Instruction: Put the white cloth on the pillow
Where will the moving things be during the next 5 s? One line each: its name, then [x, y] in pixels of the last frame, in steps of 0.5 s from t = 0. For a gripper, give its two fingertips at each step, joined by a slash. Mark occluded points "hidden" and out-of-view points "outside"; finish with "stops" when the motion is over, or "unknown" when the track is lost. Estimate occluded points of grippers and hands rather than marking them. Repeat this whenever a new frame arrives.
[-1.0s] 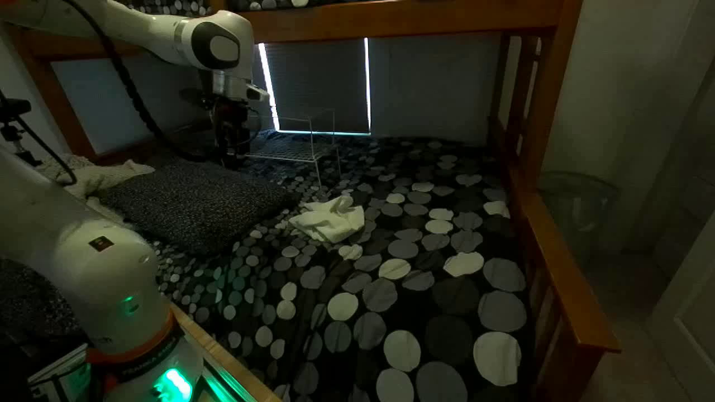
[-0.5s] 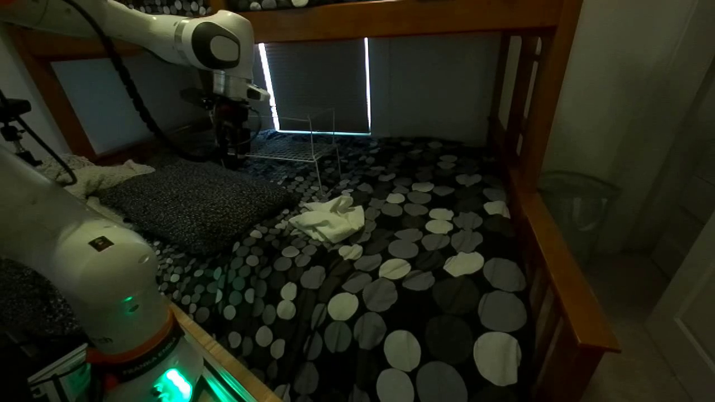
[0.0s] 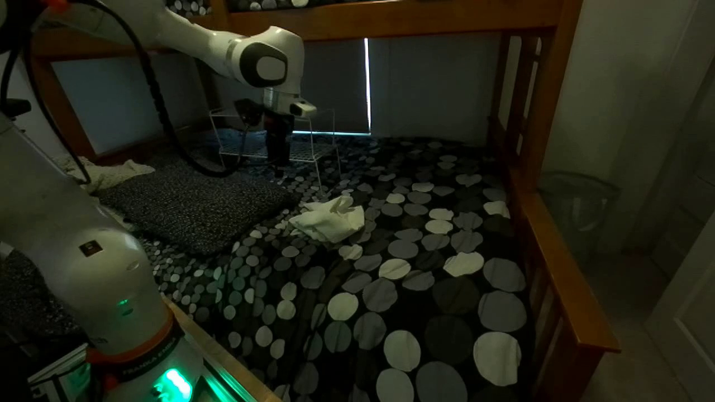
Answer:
white cloth: [330, 219] [330, 219] [330, 219] [330, 219] [330, 219] [330, 219] [331, 219] [331, 214] [327, 195] [303, 169] [268, 152]
gripper: [280, 178]/[272, 166] [313, 199]/[315, 185] [317, 215]/[319, 201] [317, 215]/[320, 201] [320, 220]/[322, 207] [328, 227]/[327, 213] [329, 226]/[329, 221] [332, 217]/[332, 215] [329, 187]/[329, 185] [300, 158]/[300, 156] [263, 140]/[261, 138]

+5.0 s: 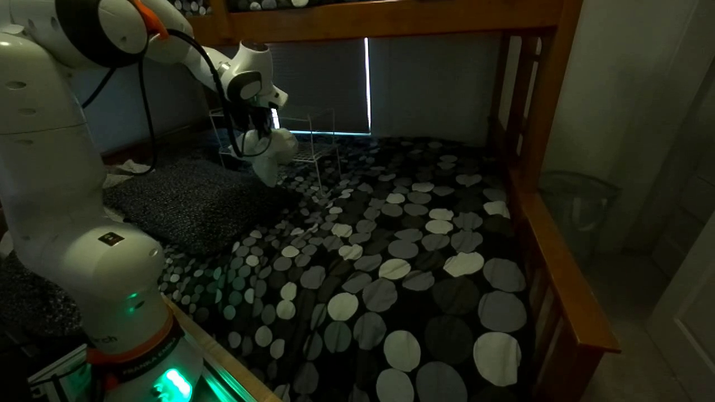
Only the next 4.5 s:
white cloth: [268, 152] [255, 151] [249, 152] [226, 149] [197, 144] [181, 150] [170, 163] [166, 167] stops
gripper: [263, 140]/[261, 138] [256, 141]/[255, 139] [252, 140]/[250, 138] [223, 132]/[220, 131] [191, 124]/[188, 123] [176, 125]/[172, 125] [159, 133]/[154, 133] [178, 133]/[159, 133] [194, 128]/[167, 127] [182, 114]/[151, 111]

